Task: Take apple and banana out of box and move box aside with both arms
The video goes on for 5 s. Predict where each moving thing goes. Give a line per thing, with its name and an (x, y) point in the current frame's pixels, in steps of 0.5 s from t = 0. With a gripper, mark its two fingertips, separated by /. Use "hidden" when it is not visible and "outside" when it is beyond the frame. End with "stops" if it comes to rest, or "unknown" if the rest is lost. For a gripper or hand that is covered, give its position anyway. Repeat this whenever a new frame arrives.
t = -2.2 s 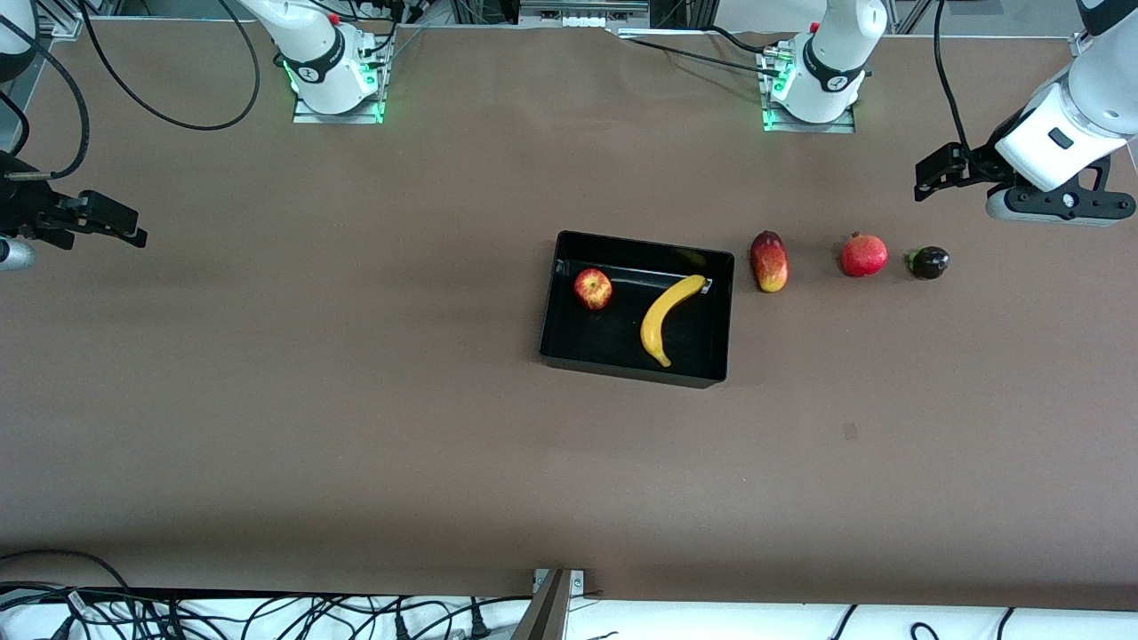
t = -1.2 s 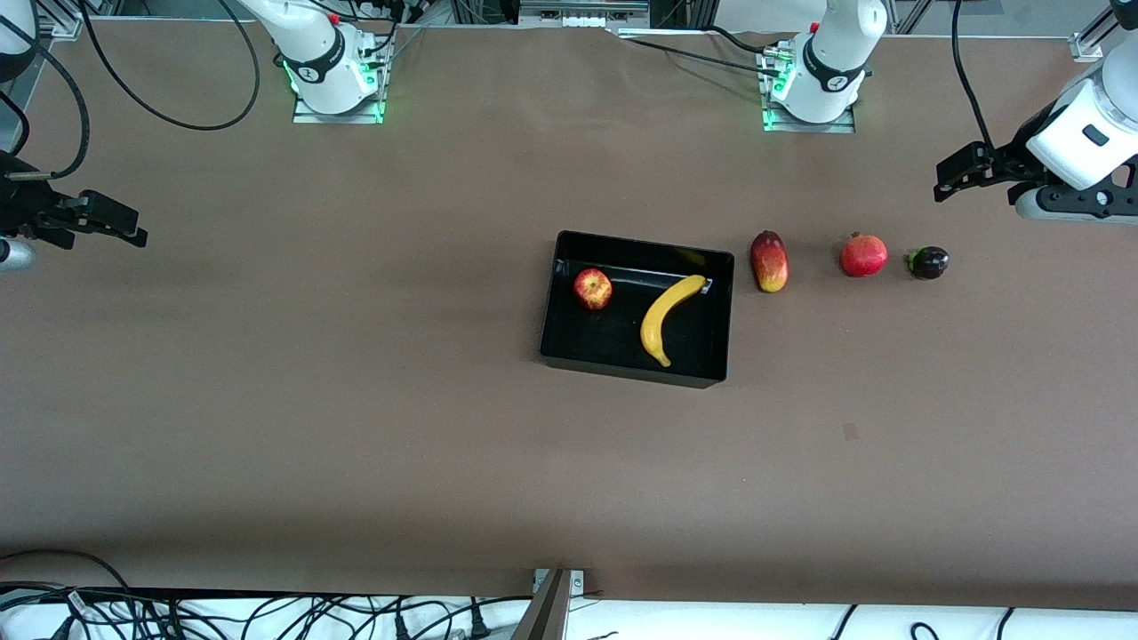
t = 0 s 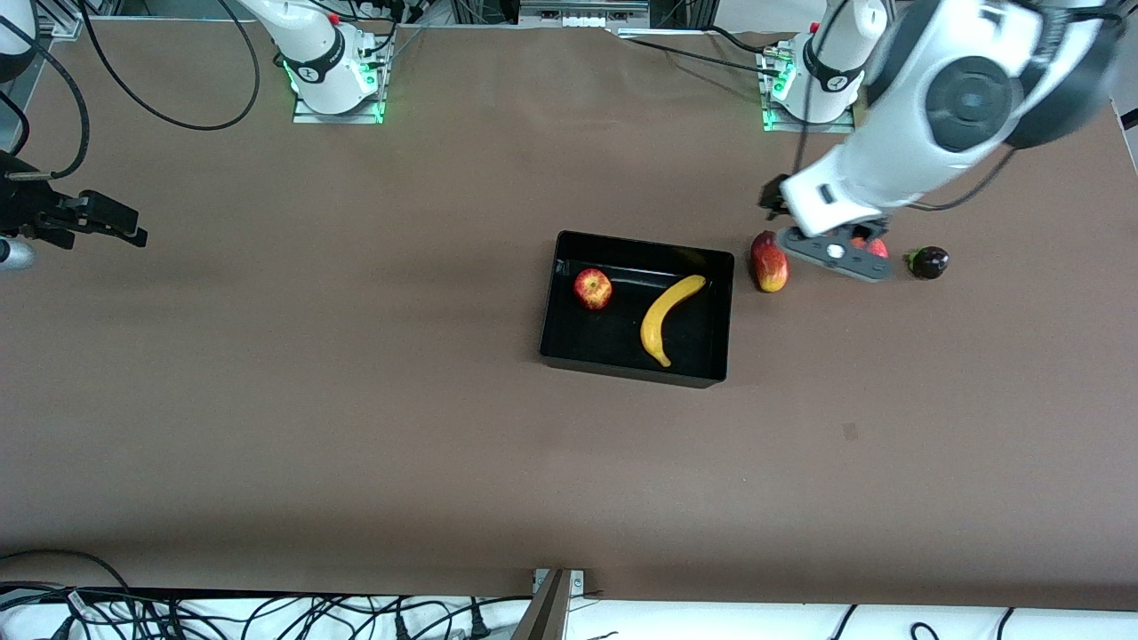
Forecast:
small red-yellow apple: (592, 288) (592, 288) (592, 288) hidden hidden hidden hidden (745, 304) hidden hidden hidden
robot's left gripper: (771, 216)/(830, 236) (651, 240)/(700, 260) (599, 264)/(642, 282) (572, 278)/(614, 293) (576, 291)/(611, 303) (580, 296)/(610, 306) (639, 284)/(672, 296) (760, 305)/(790, 324) (799, 320)/(826, 340) (796, 331)/(821, 352) (790, 321)/(826, 352)

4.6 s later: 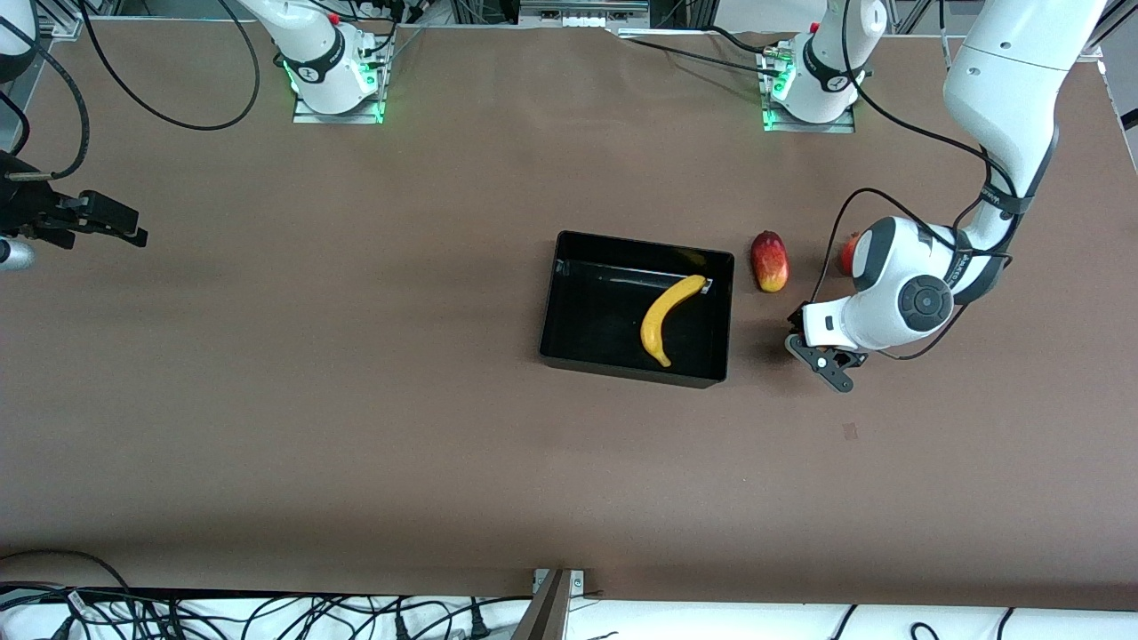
yellow banana: (665, 315) (665, 315) (665, 315) (665, 315) (665, 315) (665, 315) (660, 309) (661, 311) (681, 307) (730, 320) (807, 344)
robot's left gripper: (795, 330)/(821, 353) (781, 313)/(817, 346) (685, 263)/(716, 303) (657, 268)/(685, 306) (650, 276)/(676, 312) (649, 283)/(674, 316) (657, 298)/(666, 310) (657, 304)/(665, 314) (676, 290)/(685, 301) (724, 298)/(734, 309) (801, 329)/(809, 341)
robot's right gripper: (75, 242)/(142, 240) (75, 242)/(141, 240) (75, 242)/(141, 240) (77, 242)/(143, 240) (77, 242)/(143, 240) (77, 242)/(143, 240) (77, 242)/(143, 240) (77, 242)/(143, 240) (77, 242)/(143, 240) (127, 236)/(192, 230) (236, 230)/(301, 227)

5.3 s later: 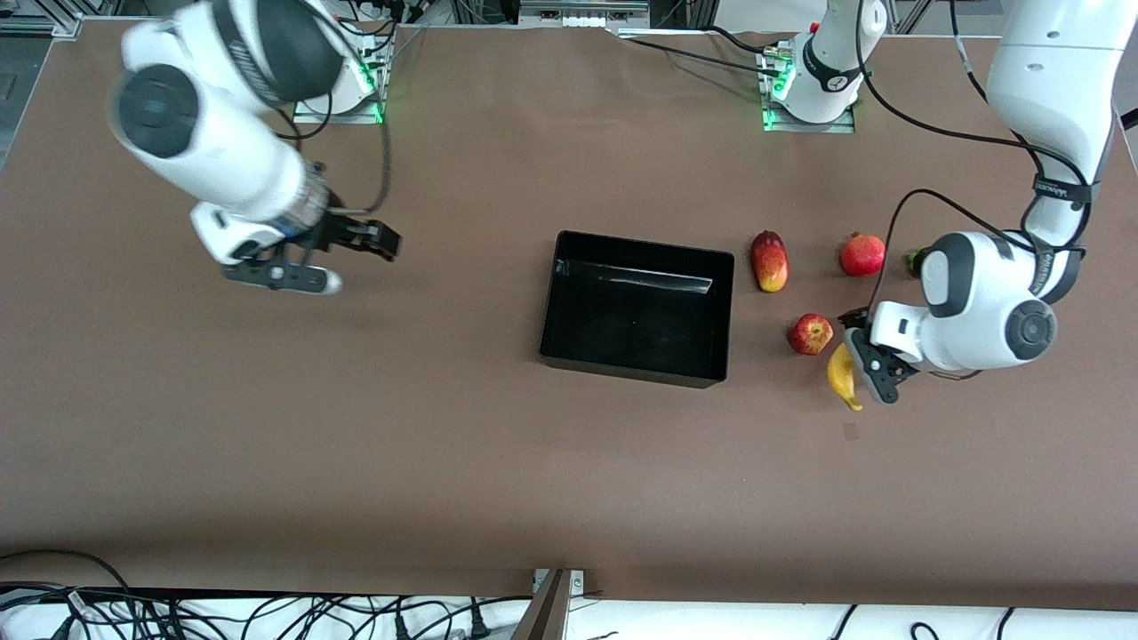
yellow banana: (853, 359) (891, 354) (902, 361) stops
black plastic box: (637, 308) (637, 308) (637, 308) (637, 308) (633, 324) (524, 337) (397, 338) (322, 314) (324, 304) stops
robot's left gripper: (844, 344)/(850, 356) (885, 342)/(890, 355) (913, 336)/(923, 360) (916, 323)/(951, 359) (938, 289)/(985, 328) (983, 224)/(1045, 260) (960, 217)/(1029, 244) (915, 209)/(986, 227) stops
robot's right gripper: (330, 246)/(389, 255) (442, 277)/(494, 288) (508, 282)/(555, 295) (553, 281)/(567, 284) (554, 286)/(555, 286) (445, 307)/(447, 307) (306, 306)/(308, 306) (250, 285)/(252, 286) (252, 285)/(253, 285) (223, 286)/(255, 283) (94, 249)/(155, 239)

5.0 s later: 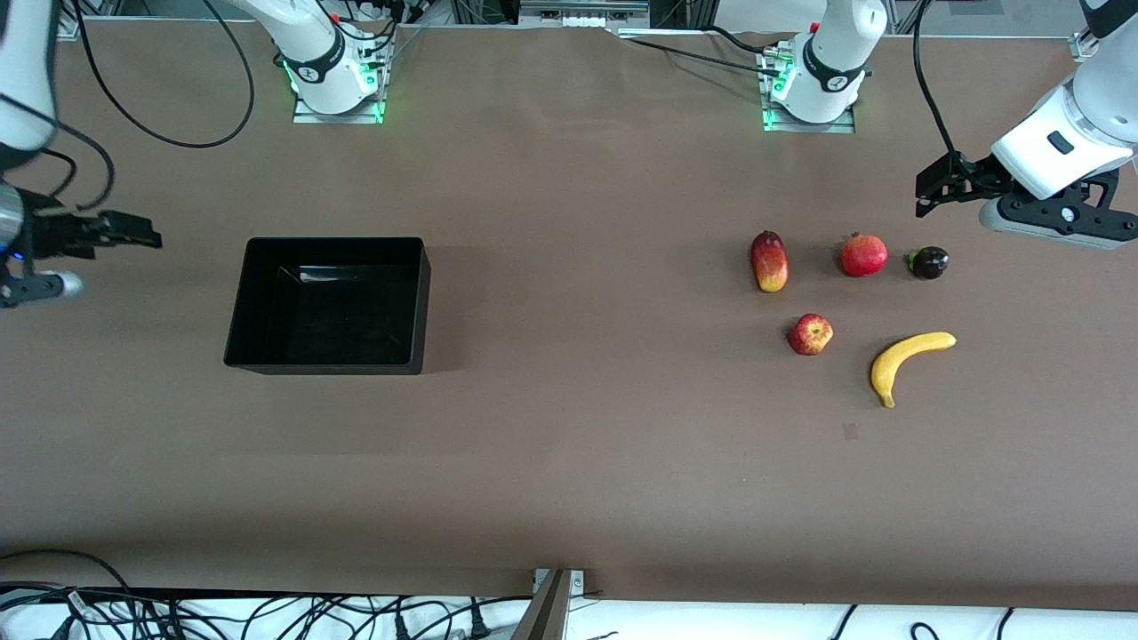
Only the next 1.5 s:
robot's right gripper: (94, 249)/(155, 239) (84, 237)/(154, 228) (76, 233)/(145, 224) (54, 206)/(126, 198)

